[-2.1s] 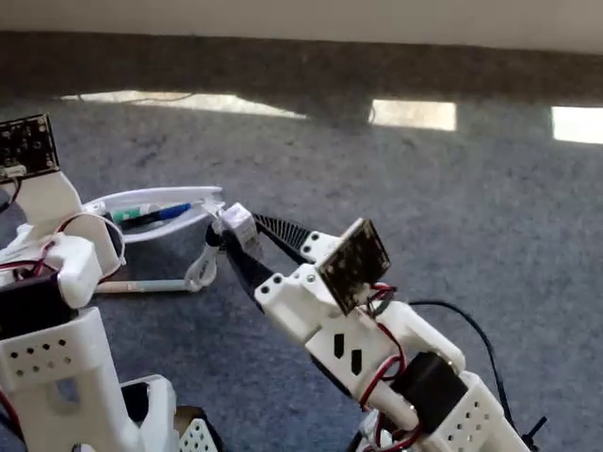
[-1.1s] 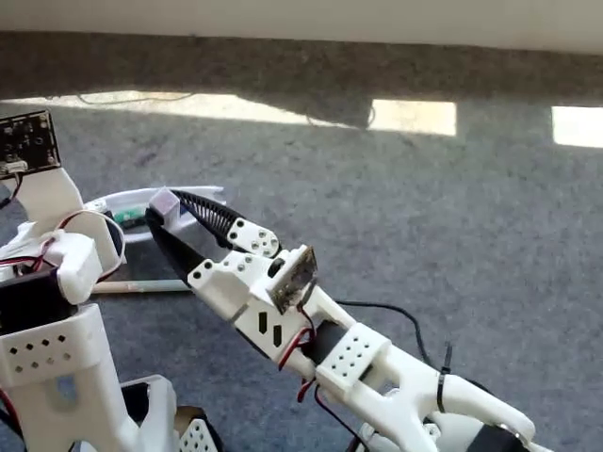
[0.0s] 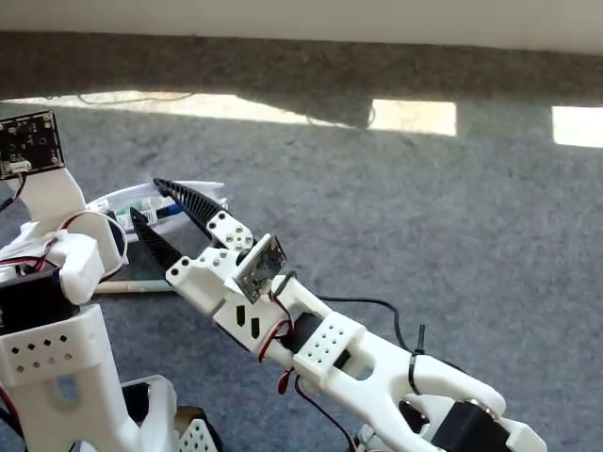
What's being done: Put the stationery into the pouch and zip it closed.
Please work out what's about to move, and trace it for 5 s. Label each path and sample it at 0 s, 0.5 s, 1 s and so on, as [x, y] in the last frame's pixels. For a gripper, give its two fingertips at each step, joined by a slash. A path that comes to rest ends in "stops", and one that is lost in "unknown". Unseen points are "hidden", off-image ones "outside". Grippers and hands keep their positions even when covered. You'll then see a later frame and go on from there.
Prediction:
translucent zipper pouch: [153, 211] [147, 214] [81, 224] [15, 235] [1, 237] stops
pastel pink and blue pen: [137, 286] [137, 286] [137, 286] [137, 286] [137, 286] [137, 286] [135, 287] [134, 289] [136, 283] [191, 255] [246, 240]
blue and black pen: [152, 216] [150, 217] [85, 235] [20, 253] [7, 254] stops
right gripper: [131, 208]/[154, 179] [155, 221]/[179, 191] [161, 257]/[183, 226] [167, 293]/[187, 261] [171, 296]/[187, 267] [175, 295]/[187, 265] [175, 295]/[185, 268] [175, 296]/[183, 272] [175, 295]/[180, 278] [219, 273]/[226, 261] [264, 258]/[272, 246]

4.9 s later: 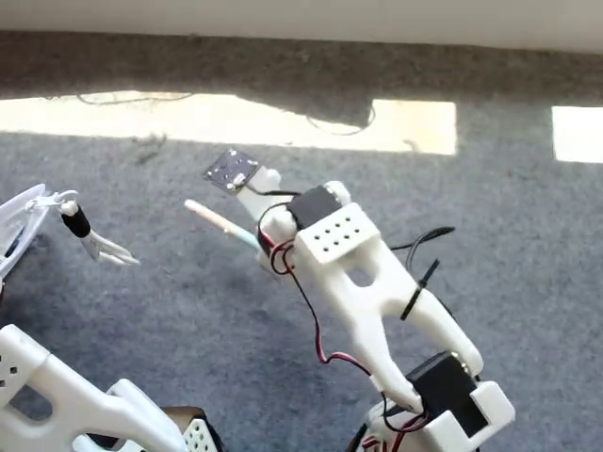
translucent zipper pouch: [1, 237] [1, 237] [1, 237] [1, 237] [1, 237] [31, 230] [105, 214] [172, 214] [187, 215] stops
white eraser with barcode: hidden hidden hidden hidden hidden hidden [107, 223] [155, 217] [169, 216] stops
pastel pink and blue pen: [241, 234] [265, 261] [266, 262] [266, 262] [266, 262] hidden [241, 245] [275, 215] [294, 219] [263, 225] [226, 224]
blue and black pen: [7, 254] [7, 254] [7, 254] [7, 254] [7, 254] [38, 245] [113, 222] [176, 215] [191, 215] stops
green and white glue stick: hidden hidden hidden hidden hidden hidden [103, 213] [152, 207] [166, 205] stops
left gripper: outside outside outside outside outside outside [52, 214]/[60, 218] [102, 206]/[111, 211] [117, 204]/[126, 209] stops
right gripper: [261, 254]/[269, 243] [274, 274]/[287, 259] [241, 274]/[263, 245] [229, 265]/[248, 235] [231, 259]/[244, 238] [233, 247]/[242, 235] [229, 230]/[241, 219] [258, 185]/[275, 179] [277, 179]/[299, 175] [251, 197]/[278, 186] [221, 209]/[253, 193]

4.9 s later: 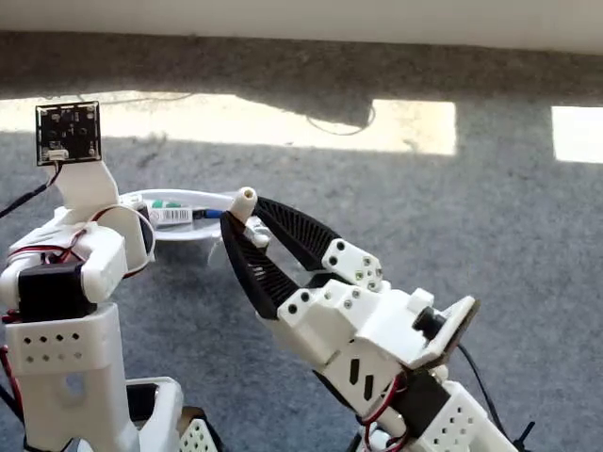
translucent zipper pouch: [187, 215] [187, 215] [187, 215] [185, 216] [173, 199] [183, 209] [187, 212] stops
white eraser with barcode: [170, 216] [169, 216] [169, 216] [164, 217] [158, 211] [165, 212] [168, 213] [169, 214] hidden hidden hidden
pastel pink and blue pen: [229, 229] [215, 207] [204, 199] [187, 205] [178, 190] [184, 210] [187, 215] stops
right gripper: [222, 213]/[254, 197] [214, 192]/[250, 177] [202, 184]/[228, 172] [186, 196]/[208, 186] [167, 175]/[186, 164] [175, 205]/[218, 166] [188, 208]/[222, 178] [200, 201]/[215, 190] [217, 207]/[231, 199] [238, 221]/[261, 205] [259, 236]/[291, 212]

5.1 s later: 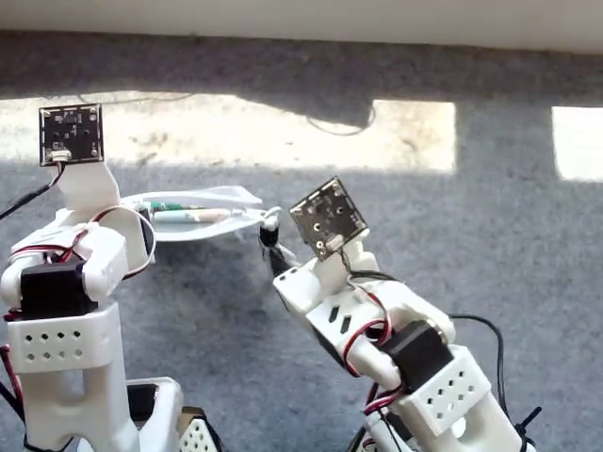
translucent zipper pouch: [191, 214] [191, 214] [191, 214] [191, 214] [191, 214] [191, 214] [195, 215] [210, 216] [245, 220] [298, 235] [323, 246]
pastel pink and blue pen: [191, 216] [191, 216] [191, 216] [191, 216] [191, 216] [191, 216] [193, 219] [213, 223] [256, 241] [304, 259] [328, 251]
green and white glue stick: [168, 207] [168, 207] [168, 206] [168, 206] [168, 206] [168, 206] hidden hidden hidden hidden [322, 209]
left gripper: [119, 205]/[127, 210] [119, 205]/[127, 210] [119, 205]/[127, 210] [119, 205]/[127, 210] [119, 205]/[127, 210] [119, 205]/[127, 210] [123, 205]/[131, 210] [146, 198]/[155, 202] [213, 198]/[223, 206] [263, 211]/[282, 233] [242, 201]/[275, 243]
right gripper: [263, 239]/[297, 213] [259, 232]/[296, 215] [256, 229]/[297, 202] [254, 230]/[290, 207] [252, 231]/[284, 213] [250, 232]/[277, 218] [257, 250]/[281, 238] [261, 289]/[282, 273] [252, 328]/[271, 308] [257, 333]/[276, 311] [279, 314]/[300, 294]

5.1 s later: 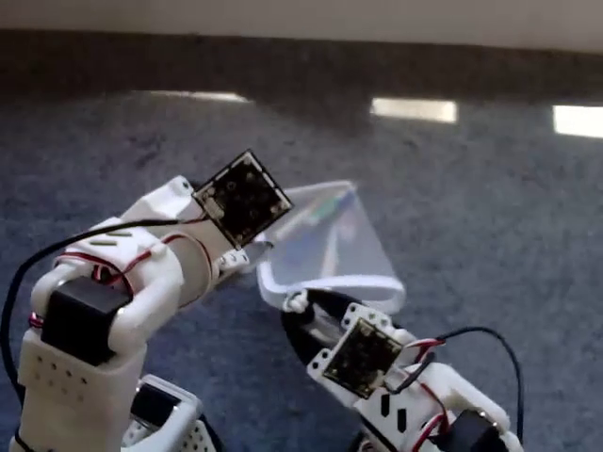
translucent zipper pouch: [328, 248] [348, 229] [351, 229] [353, 226] [356, 225] [358, 225] [361, 219] [361, 216] [344, 220] [317, 228] [283, 240]
pastel pink and blue pen: [333, 250] [355, 234] [356, 234] [357, 231] [358, 229] [360, 229] hidden hidden hidden hidden hidden
blue and black pen: [316, 241] [321, 229] [324, 229] [329, 226] [332, 225] [333, 225] [334, 224] [333, 225] [315, 231] [287, 238] [254, 250]
left gripper: [237, 199]/[273, 245] [261, 245]/[280, 295] [297, 260]/[321, 320] [316, 247]/[331, 291] [326, 238]/[338, 272] [324, 235]/[341, 269] [333, 236]/[344, 254] [337, 237]/[341, 244] [314, 244]/[320, 250] [281, 256]/[287, 263] [244, 271]/[253, 281]
right gripper: [284, 310]/[305, 290] [328, 272]/[358, 260] [334, 274]/[366, 257] [346, 266]/[378, 252] [352, 261]/[386, 249] [352, 260]/[386, 249] [353, 260]/[387, 249] [367, 242]/[400, 234] [378, 223]/[407, 218] [383, 213]/[404, 207] [379, 218]/[399, 207]

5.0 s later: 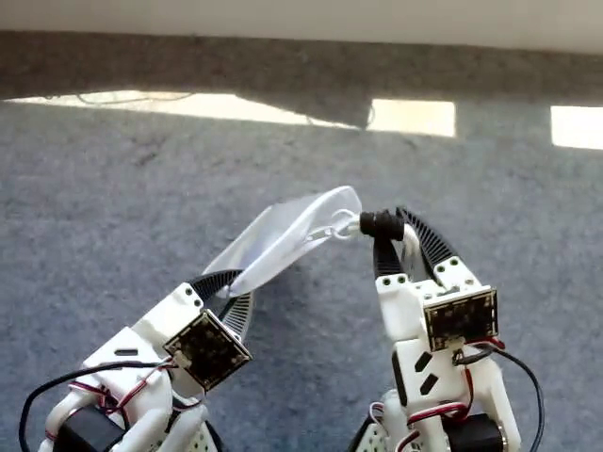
translucent zipper pouch: [283, 240] [276, 231] [275, 230] [275, 229] [275, 229] [275, 229] [275, 229] [276, 228] [276, 224] [273, 216] [273, 207]
left gripper: [244, 271]/[253, 281] [232, 266]/[242, 276] [230, 264]/[242, 275] [232, 263]/[243, 273] [233, 263]/[244, 273] [233, 263]/[245, 273] [233, 263]/[245, 273] [234, 262]/[246, 273] [238, 260]/[248, 271] [241, 258]/[251, 268] [241, 256]/[252, 266]
right gripper: [379, 218]/[399, 207] [335, 250]/[367, 228] [295, 284]/[334, 245] [281, 277]/[315, 244] [281, 269]/[308, 244] [285, 266]/[312, 246] [289, 263]/[316, 247] [315, 229]/[341, 215] [323, 211]/[347, 195] [329, 191]/[351, 171] [333, 176]/[353, 154]

